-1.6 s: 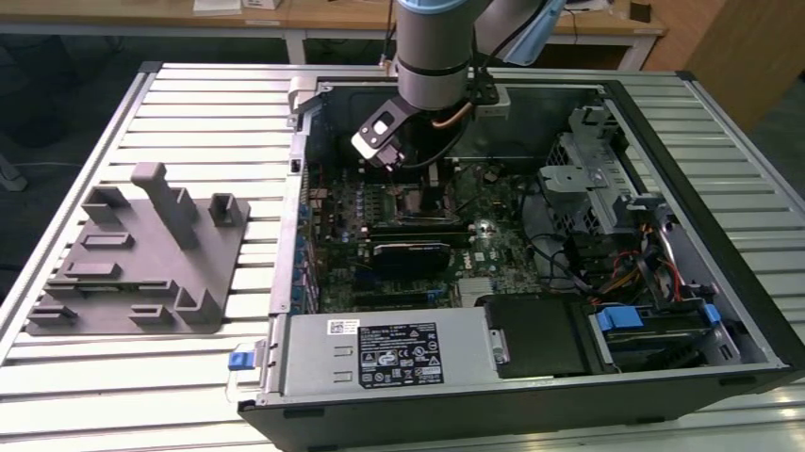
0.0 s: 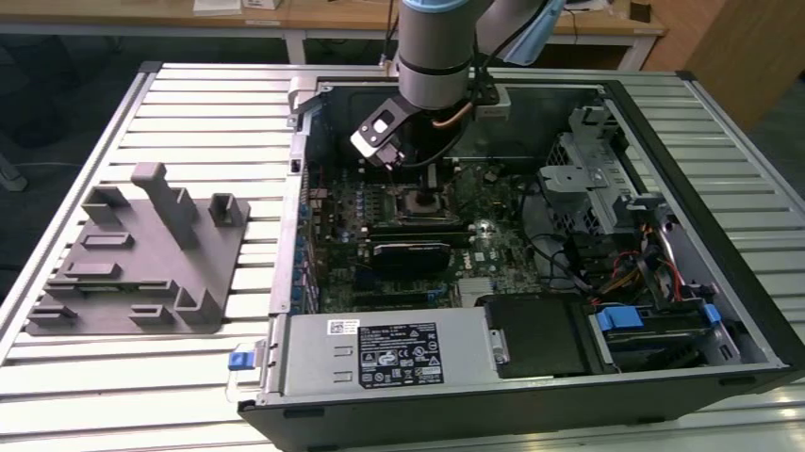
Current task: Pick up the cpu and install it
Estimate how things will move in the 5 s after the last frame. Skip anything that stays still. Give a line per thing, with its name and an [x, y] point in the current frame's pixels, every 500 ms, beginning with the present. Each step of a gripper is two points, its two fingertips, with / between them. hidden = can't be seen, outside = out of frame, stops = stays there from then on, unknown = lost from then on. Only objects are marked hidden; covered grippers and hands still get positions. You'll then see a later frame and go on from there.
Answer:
gripper: [424, 200]/[424, 200] [424, 201]/[424, 200] [423, 202]/[423, 201] [423, 202]/[423, 202] [423, 202]/[423, 202] [423, 203]/[423, 203] [423, 203]/[423, 203] [424, 202]/[424, 201] [424, 197]/[424, 197] [425, 191]/[425, 190] [426, 184]/[426, 184]

